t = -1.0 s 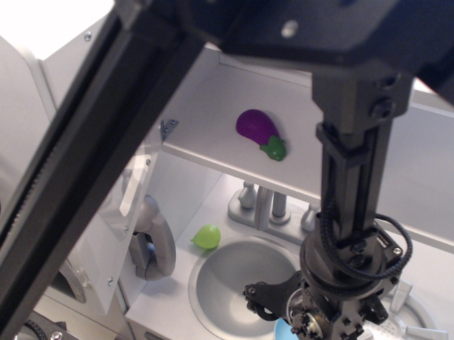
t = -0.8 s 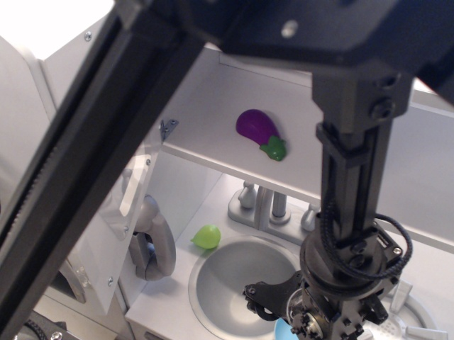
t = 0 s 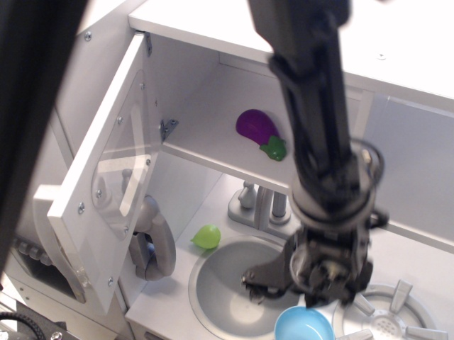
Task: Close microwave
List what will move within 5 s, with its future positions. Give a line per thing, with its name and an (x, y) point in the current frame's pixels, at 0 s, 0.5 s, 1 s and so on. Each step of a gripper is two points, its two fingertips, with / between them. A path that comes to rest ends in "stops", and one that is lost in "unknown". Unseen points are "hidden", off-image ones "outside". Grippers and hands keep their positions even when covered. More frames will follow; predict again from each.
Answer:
white microwave door: (113, 180) (113, 180) (113, 180) (102, 180) (99, 180) (99, 180) (99, 180) (130, 183) (189, 177) (208, 166) (211, 164)
black robot gripper: (257, 302)/(314, 307) (233, 251)/(296, 253) (196, 187)/(265, 186) (150, 171)/(222, 159) (114, 166)/(192, 150) (70, 153)/(148, 144) (41, 152)/(118, 147) (99, 181)/(180, 174) (182, 164)/(260, 149) (192, 191)/(280, 179) (104, 242)/(184, 245)

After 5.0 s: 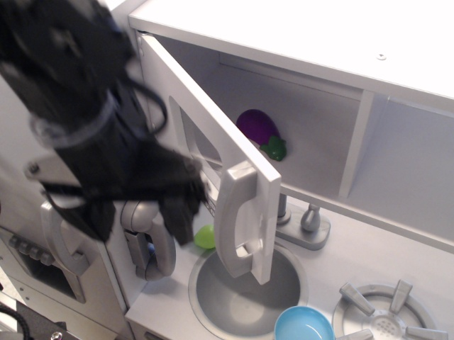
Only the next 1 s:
white microwave door: (211, 164) (214, 162) (240, 144)
black robot gripper: (104, 242)/(184, 245) (137, 218)/(211, 216) (194, 190)/(262, 184)

